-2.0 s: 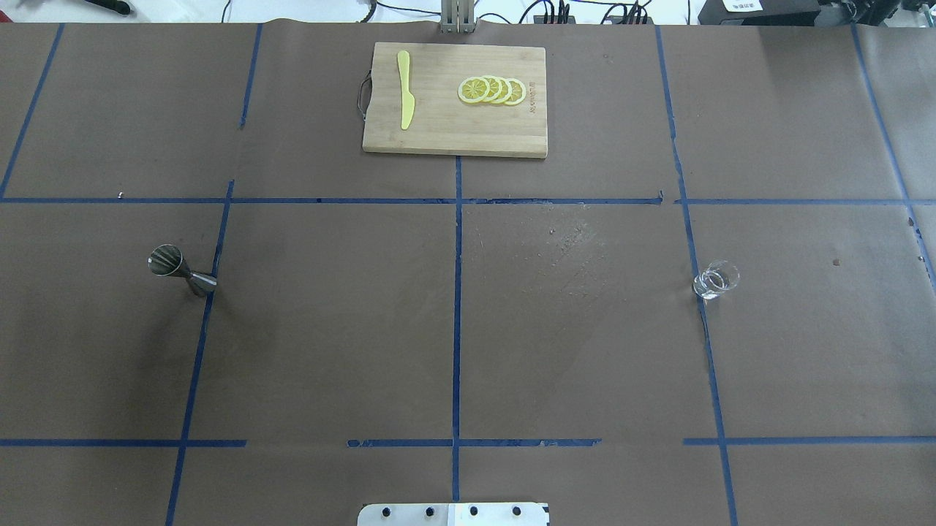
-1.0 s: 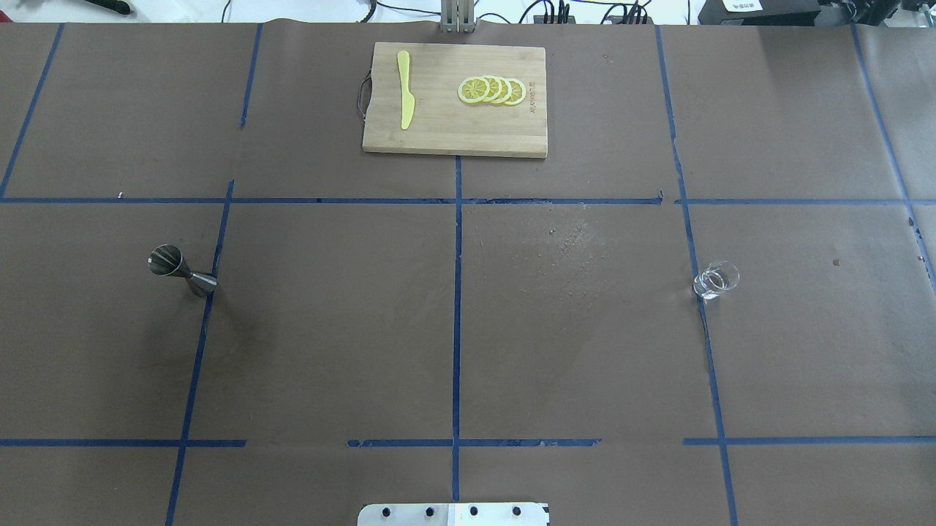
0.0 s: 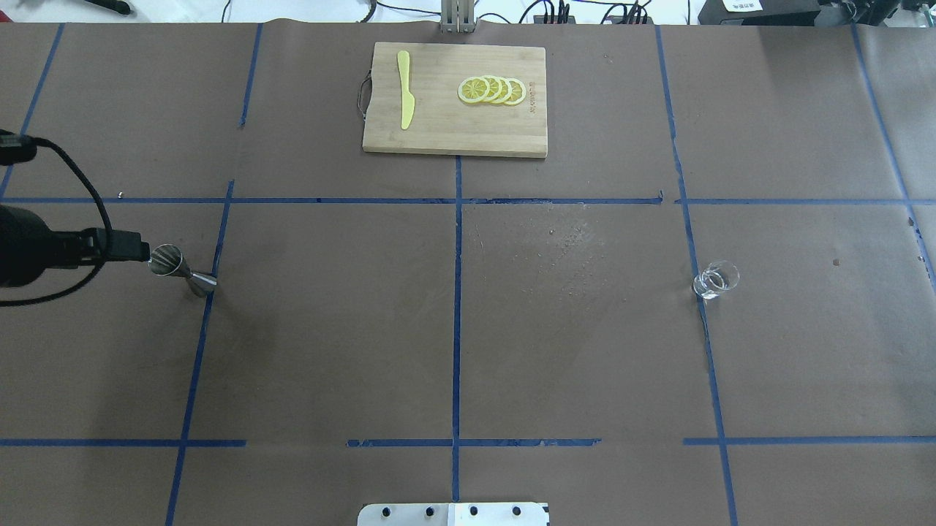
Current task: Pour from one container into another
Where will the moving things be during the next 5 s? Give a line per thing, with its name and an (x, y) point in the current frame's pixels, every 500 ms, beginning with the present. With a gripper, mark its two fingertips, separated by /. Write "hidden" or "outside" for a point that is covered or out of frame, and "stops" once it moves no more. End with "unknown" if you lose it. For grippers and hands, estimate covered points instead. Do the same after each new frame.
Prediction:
robot's left gripper: (75, 257)/(143, 251) (99, 310)/(162, 298) (113, 311)/(174, 299) (145, 294)/(204, 283) (160, 277)/(220, 272) (177, 276)/(234, 273) (173, 275)/(230, 272) (174, 277)/(228, 273) (169, 268)/(220, 264) (163, 257)/(209, 253) (170, 257)/(214, 253)

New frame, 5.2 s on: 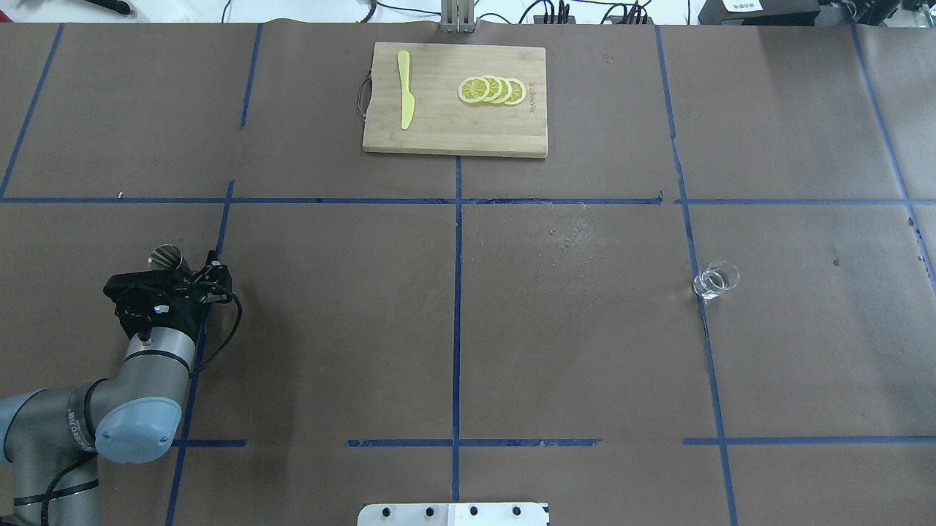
steel jigger: (183, 270) (183, 270) (183, 270) (181, 268) (182, 255) (203, 236) (226, 233) (249, 231) (271, 228) (287, 230) (310, 241)
robot's left gripper: (171, 257)/(214, 253) (172, 256)/(214, 252) (174, 256)/(212, 252) (181, 254)/(201, 252) (188, 247)/(201, 246) (214, 230)/(227, 228) (257, 223)/(270, 222) (273, 221)/(286, 221) (291, 221)/(304, 222) (314, 232)/(326, 234) (325, 235)/(337, 238)
robot's right gripper: outside outside outside (886, 219)/outside (825, 233)/(885, 253) (797, 231)/(855, 247) (777, 261)/(838, 267) (778, 280)/(839, 279) (746, 294)/(807, 290) (716, 294)/(775, 288) (701, 282)/(759, 277)

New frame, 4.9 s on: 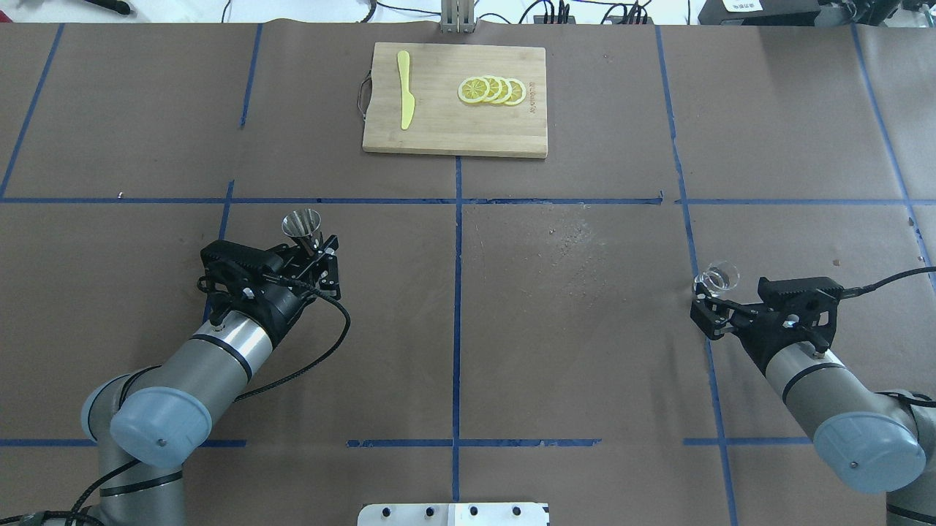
steel jigger: (310, 241) (311, 241) (312, 241) (312, 241) (312, 241) (312, 241) (313, 240) (337, 244) (375, 253) (401, 260) (418, 265)
small clear glass beaker: (717, 279) (717, 279) (717, 279) (717, 279) (717, 279) (713, 278) (710, 274) (681, 262) (633, 245) (566, 220) (527, 212)
robot's left gripper: (324, 235)/(336, 238) (326, 235)/(338, 238) (326, 235)/(338, 238) (326, 235)/(338, 238) (326, 234)/(338, 237) (326, 235)/(338, 238) (329, 234)/(341, 238) (345, 238)/(357, 242) (391, 247)/(402, 252) (412, 259)/(424, 264) (431, 264)/(442, 269)
robot's right gripper: (700, 285)/(758, 280) (707, 277)/(763, 273) (695, 273)/(750, 270) (681, 275)/(735, 272) (682, 272)/(728, 269) (688, 269)/(720, 267) (689, 264)/(718, 262) (666, 254)/(697, 245) (613, 239)/(644, 223) (542, 222)/(570, 199) (509, 217)/(535, 190)

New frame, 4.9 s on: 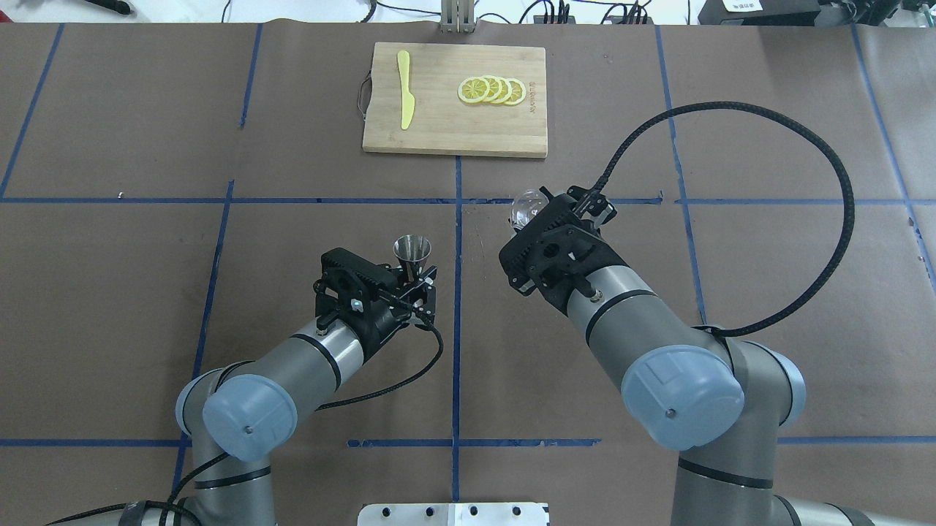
steel jigger: (414, 264) (432, 266) (452, 263) (462, 262) hidden hidden hidden hidden hidden hidden hidden
small clear glass beaker: (531, 213) (515, 208) (511, 206) (511, 203) (512, 200) (512, 198) (511, 196) (507, 193) (505, 189) stops
robot's left gripper: (425, 264)/(436, 269) (443, 265)/(454, 270) (464, 262)/(475, 268) (481, 260)/(492, 266) (484, 261)/(495, 266) (483, 262)/(494, 268) (485, 263)/(496, 269) (486, 263)/(497, 269) (491, 264)/(502, 270) stops
robot's right gripper: (514, 218)/(540, 192) (501, 217)/(524, 187) (495, 216)/(517, 185) (495, 213)/(516, 182) (494, 210)/(514, 178) (496, 209)/(514, 177) (497, 208)/(515, 176) (498, 201)/(512, 167) (498, 197)/(510, 163) (502, 191)/(512, 157) (506, 186)/(514, 151)

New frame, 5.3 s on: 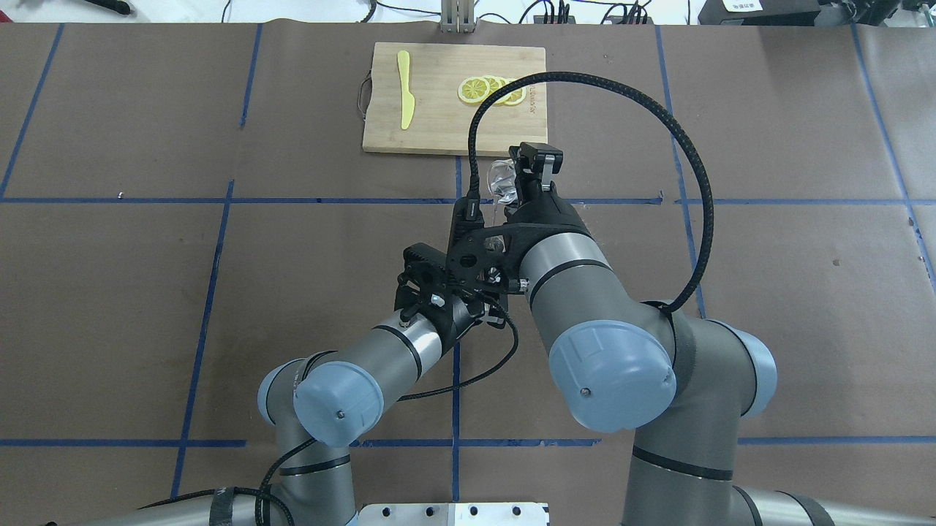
steel jigger: hidden hidden hidden hidden (482, 260) (467, 243) (418, 214) (337, 184) (251, 168) (192, 167) (137, 197)
small clear glass beaker: (502, 180) (499, 185) (500, 190) (503, 180) (522, 148) (554, 126) (610, 125) (660, 149) (705, 166) (728, 176) (742, 185)
robot's left gripper: (494, 264)/(505, 270) (494, 264)/(505, 270) (495, 263)/(506, 269) (495, 263)/(506, 269) (493, 260)/(504, 265) (481, 242)/(493, 247) (432, 216)/(443, 221) (353, 181)/(364, 184) (262, 167)/(274, 168) (171, 162)/(184, 161) (152, 186)/(164, 184)
robot's right gripper: (507, 185)/(514, 150) (502, 190)/(511, 155) (496, 196)/(509, 162) (496, 188)/(513, 154) (512, 154)/(538, 121) (542, 128)/(580, 104) (586, 123)/(629, 110) (638, 147)/(677, 147) (684, 159)/(721, 163) (710, 172)/(747, 176) (718, 178)/(753, 185)

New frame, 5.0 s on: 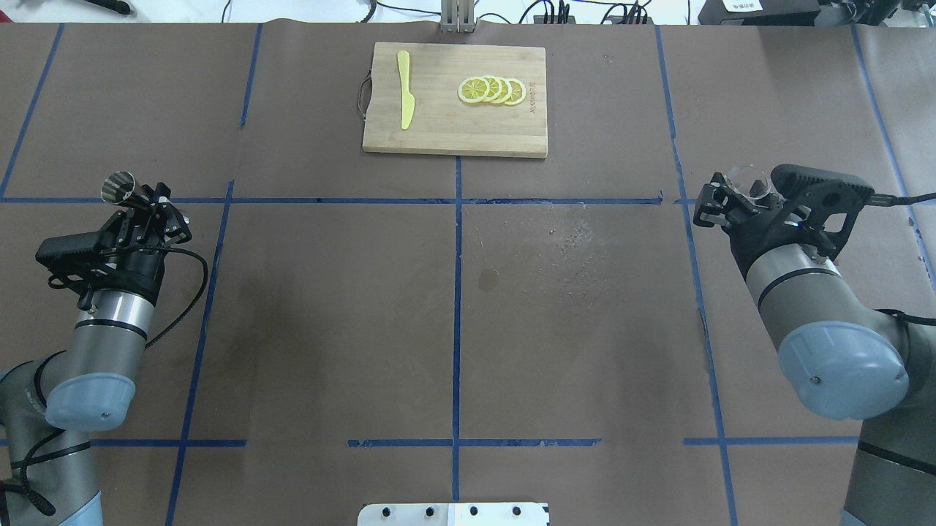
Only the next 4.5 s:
steel jigger: (135, 199) (139, 208) (145, 216) (147, 225) (149, 238) (159, 258) (165, 266) (168, 269) stops
small clear glass beaker: (743, 186) (773, 211) (766, 248) (752, 274) stops
robot's left gripper: (152, 186)/(165, 185) (158, 196)/(170, 194) (163, 204)/(175, 202) (161, 211)/(173, 210) (160, 227)/(173, 226) (171, 244)/(183, 244) (176, 249)/(189, 248) (176, 249)/(190, 249) (173, 250)/(192, 249) (160, 254)/(204, 253)
robot's right gripper: (719, 179)/(754, 185) (753, 205)/(785, 212) (735, 249)/(767, 252) (728, 265)/(760, 265) stops

